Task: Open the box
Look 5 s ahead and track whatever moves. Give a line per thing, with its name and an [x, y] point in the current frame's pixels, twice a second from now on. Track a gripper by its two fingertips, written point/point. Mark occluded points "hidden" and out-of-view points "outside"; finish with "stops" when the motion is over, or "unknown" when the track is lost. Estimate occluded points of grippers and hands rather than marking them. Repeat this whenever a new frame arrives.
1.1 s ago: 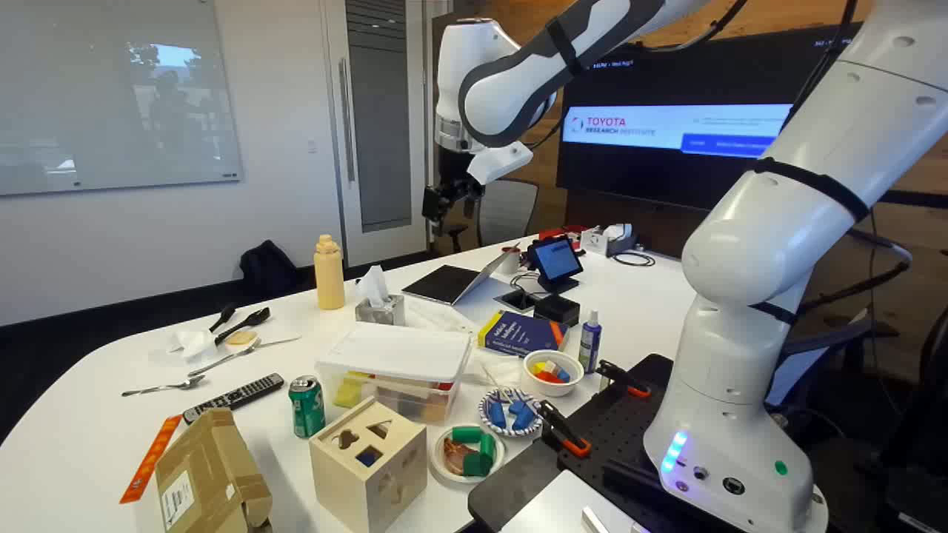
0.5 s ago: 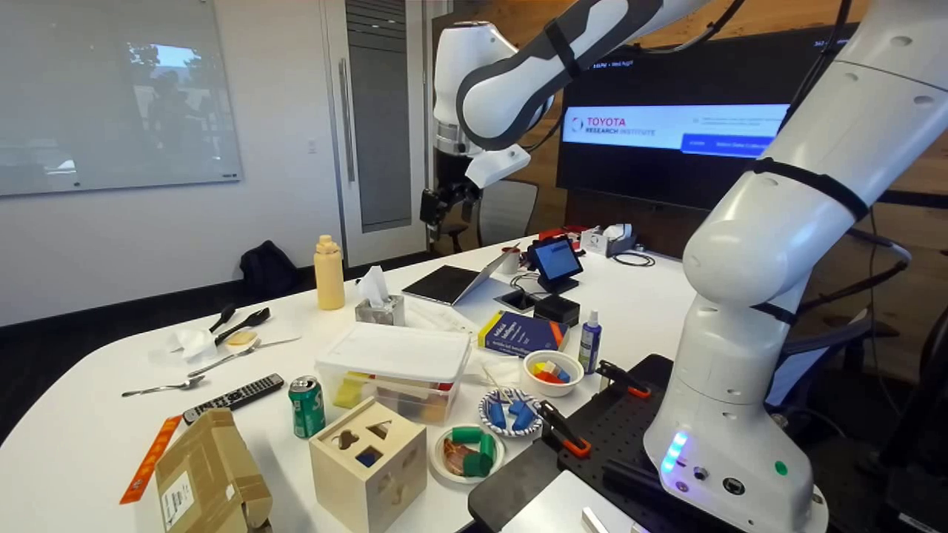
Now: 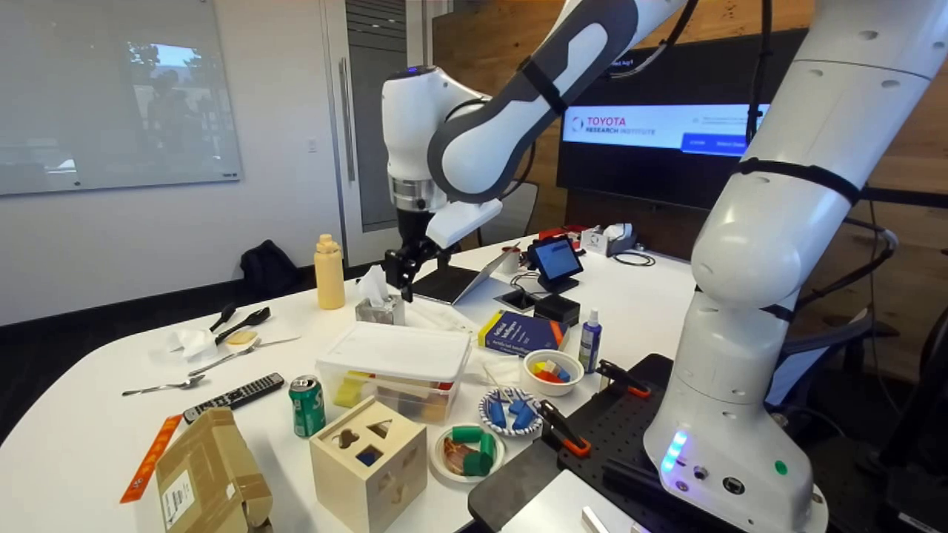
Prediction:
wooden lid with shape holes: [367, 437] [367, 437] [367, 437] [367, 437] [367, 437] [367, 437] [367, 437] [370, 435] [373, 432] [381, 425] [390, 417]
gripper: [439, 274]/[407, 298] [420, 322]/[389, 352] [397, 368]/[363, 401] [399, 387]/[364, 421] [403, 401]/[369, 437] [401, 412]/[369, 451] [404, 411]/[373, 450] [410, 406]/[380, 445] [413, 403]/[383, 442] [420, 399]/[391, 436] [428, 397]/[400, 434]

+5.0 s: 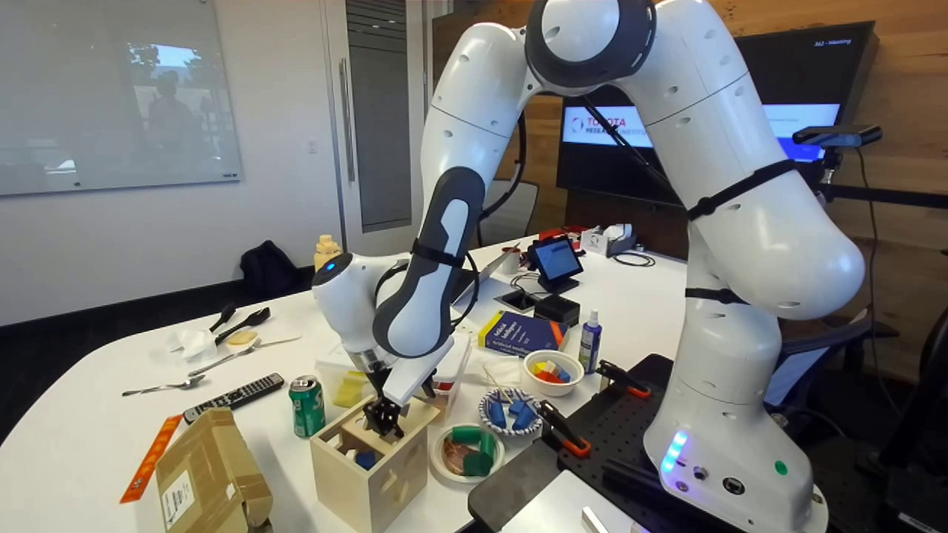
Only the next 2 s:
gripper: [428, 397]/[400, 434] [434, 395]/[406, 431] [431, 398]/[402, 433] [426, 384]/[394, 416] [412, 355]/[380, 383]

